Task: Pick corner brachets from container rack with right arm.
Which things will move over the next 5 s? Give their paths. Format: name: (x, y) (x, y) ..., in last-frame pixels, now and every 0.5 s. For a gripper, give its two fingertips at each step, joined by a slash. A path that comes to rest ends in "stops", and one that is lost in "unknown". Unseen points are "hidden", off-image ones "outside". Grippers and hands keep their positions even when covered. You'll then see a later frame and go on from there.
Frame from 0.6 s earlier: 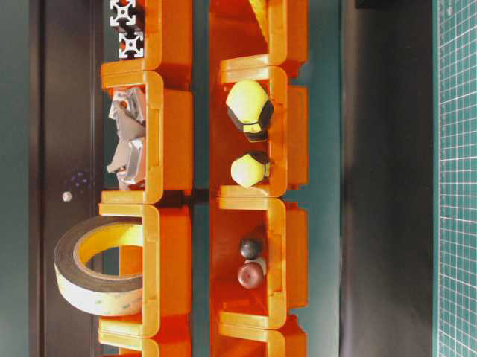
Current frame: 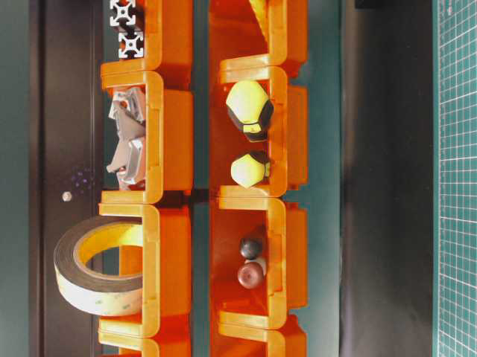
black gripper: outside outside outside (54, 91)/(52, 89) (91, 137)/(89, 135) (112, 157)/(108, 154) (126, 161)/(123, 157) (129, 157)/(126, 154) (129, 153)/(126, 150) outside outside

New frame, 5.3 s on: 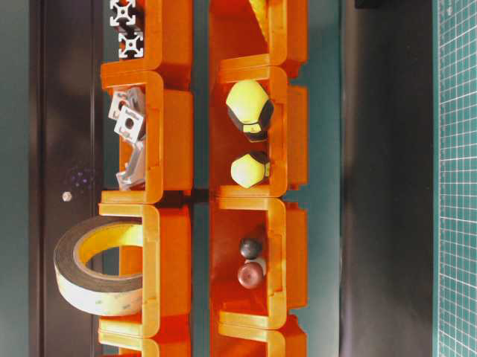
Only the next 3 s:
silver corner bracket: hidden (329, 106) (395, 159) (462, 214) hidden hidden hidden
black gripper: outside (344, 134)/(385, 86) (404, 173)/(426, 131) (464, 213)/(468, 176) (393, 195)/(398, 157) (287, 162)/(297, 121) (181, 129)/(197, 84)

